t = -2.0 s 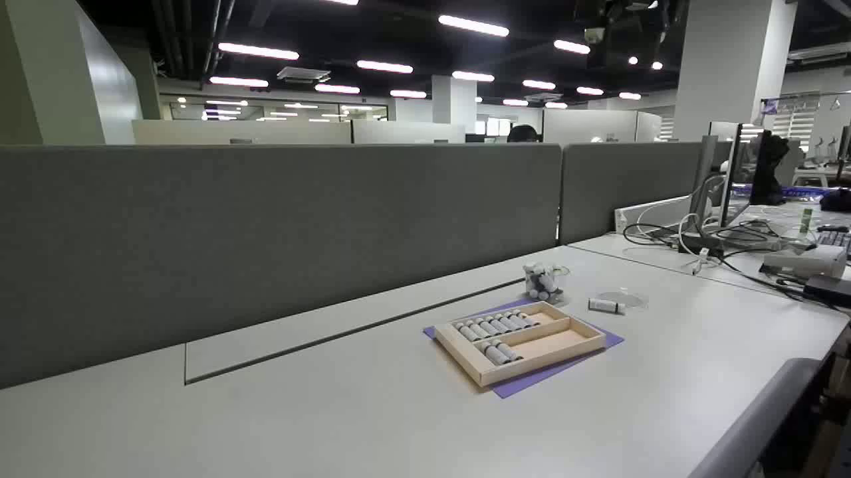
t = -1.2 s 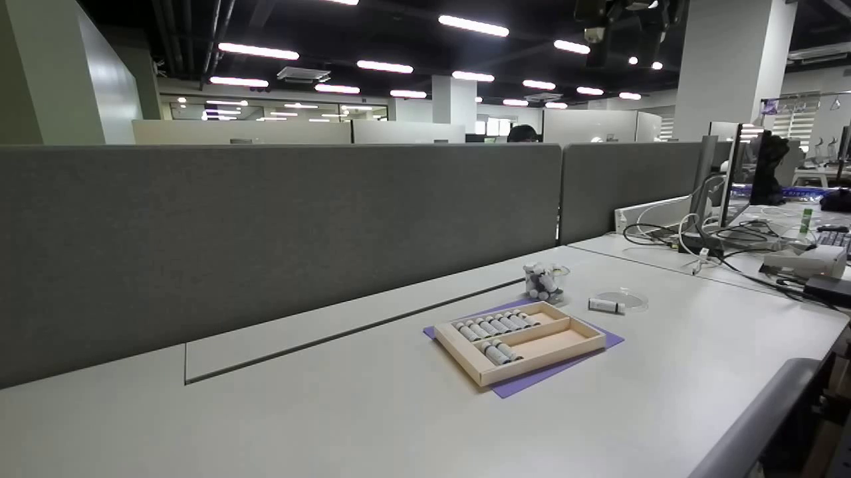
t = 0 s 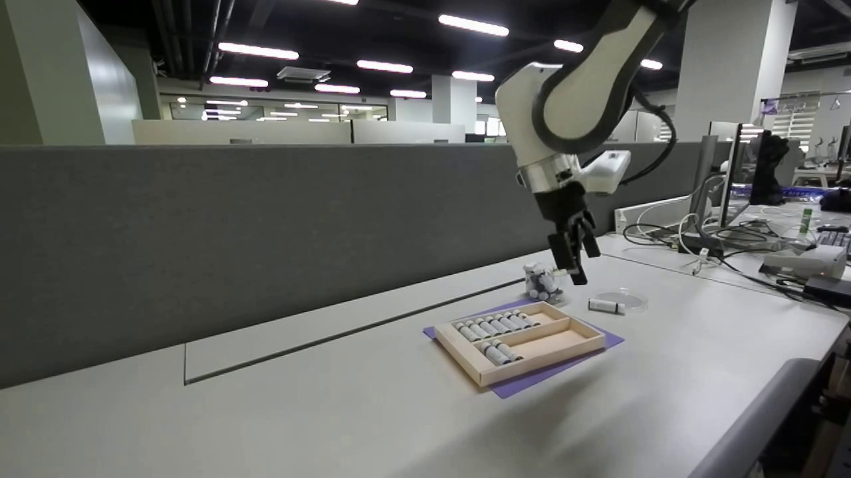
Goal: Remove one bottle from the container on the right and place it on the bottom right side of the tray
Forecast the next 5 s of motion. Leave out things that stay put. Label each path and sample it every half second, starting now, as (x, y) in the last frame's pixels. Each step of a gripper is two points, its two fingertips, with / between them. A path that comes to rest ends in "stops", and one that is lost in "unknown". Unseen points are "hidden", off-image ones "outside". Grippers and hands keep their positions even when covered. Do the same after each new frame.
gripper: (592, 256)/(581, 281) (572, 250)/(557, 275) (570, 249)/(555, 275) (567, 237)/(550, 257) (564, 225)/(555, 242) (556, 237)/(551, 252) (547, 258)/(541, 273) (544, 265)/(536, 277) (543, 268)/(538, 274) (542, 268)/(540, 270) (546, 266)/(544, 268)

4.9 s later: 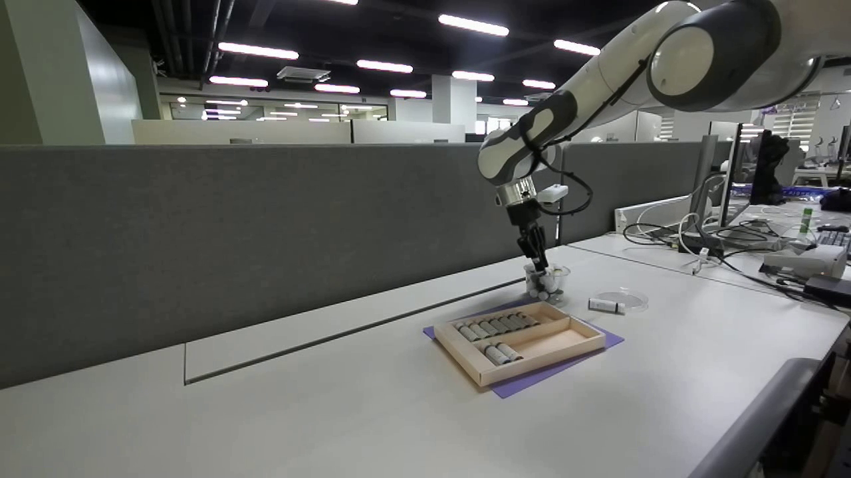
small white paint bottle: (547, 280) (557, 266) (562, 248) (537, 264) (528, 285) (528, 300) (524, 292) (520, 294) (519, 302) (526, 318) (532, 332)
gripper: (543, 268)/(542, 270) (556, 249)/(554, 251) (559, 234)/(556, 235) (529, 247)/(527, 248) (521, 269)/(519, 270) (525, 285)/(522, 286) (520, 278)/(517, 278) (516, 266)/(514, 266) (514, 283)/(511, 284) (521, 302)/(518, 303) (526, 311)/(523, 311)

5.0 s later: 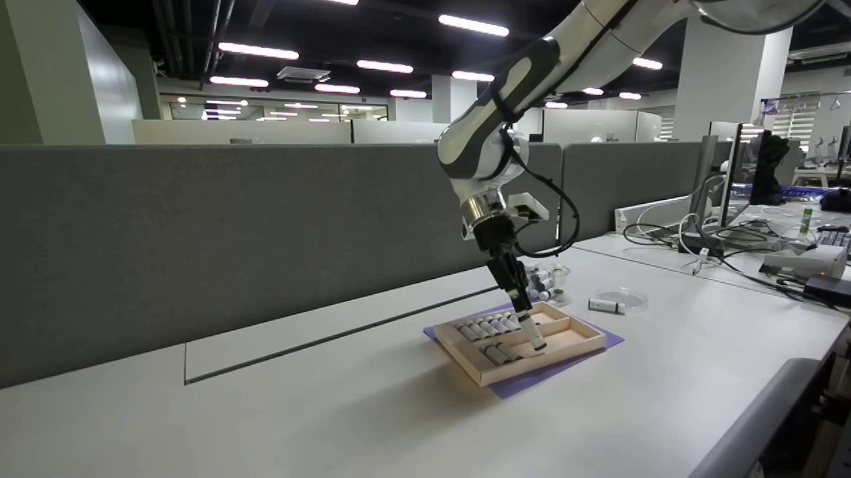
small white paint bottle: (532, 332) (535, 334) (537, 335) (521, 341) stops
gripper: (526, 311)/(523, 311) (530, 314)/(527, 314) (531, 314)/(528, 314) (538, 312)/(528, 314) (543, 303)/(540, 305) (526, 299)/(526, 299) (511, 305)/(511, 305) (505, 314)/(505, 314) (505, 320)/(505, 320) (507, 323)/(507, 323) (513, 324)/(513, 324)

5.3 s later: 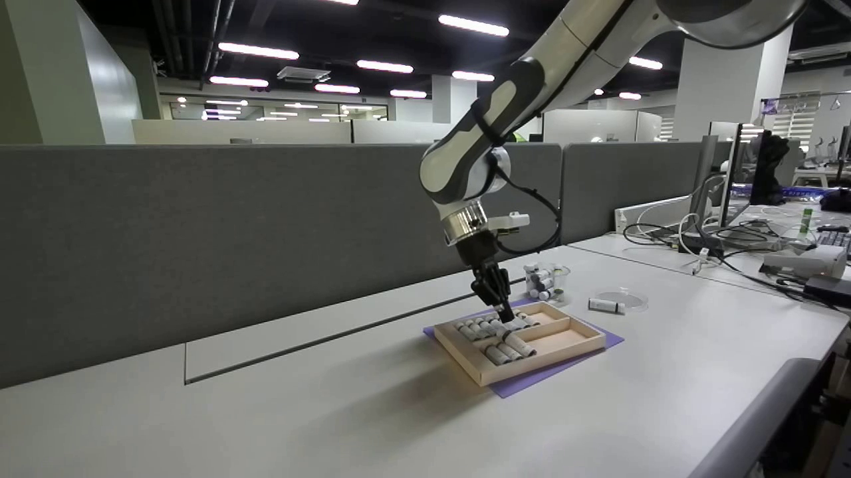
gripper: (508, 321)/(508, 321) (503, 320)/(503, 320) (509, 323)/(509, 323) (513, 321)/(513, 321) (511, 324)/(511, 324) (510, 331)/(510, 331) (517, 324)/(517, 324) (515, 313)/(515, 313) (496, 310)/(496, 310) (492, 328)/(492, 328) (506, 339)/(506, 339)

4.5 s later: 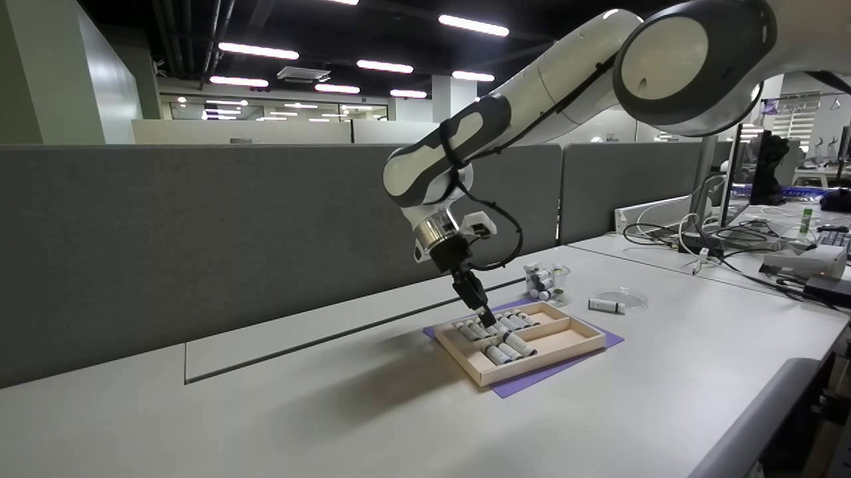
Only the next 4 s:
small white paint bottle: (519, 344) (525, 341) (532, 338) (541, 336) (549, 335) (556, 333) (562, 331) (569, 330) (572, 332)
gripper: (491, 326)/(491, 326) (505, 339)/(505, 339) (518, 329)/(518, 329) (516, 316)/(516, 316) (525, 309)/(525, 309) (529, 315)/(529, 315) (539, 318)/(539, 318) (552, 314)/(552, 314) (565, 314)/(565, 314)

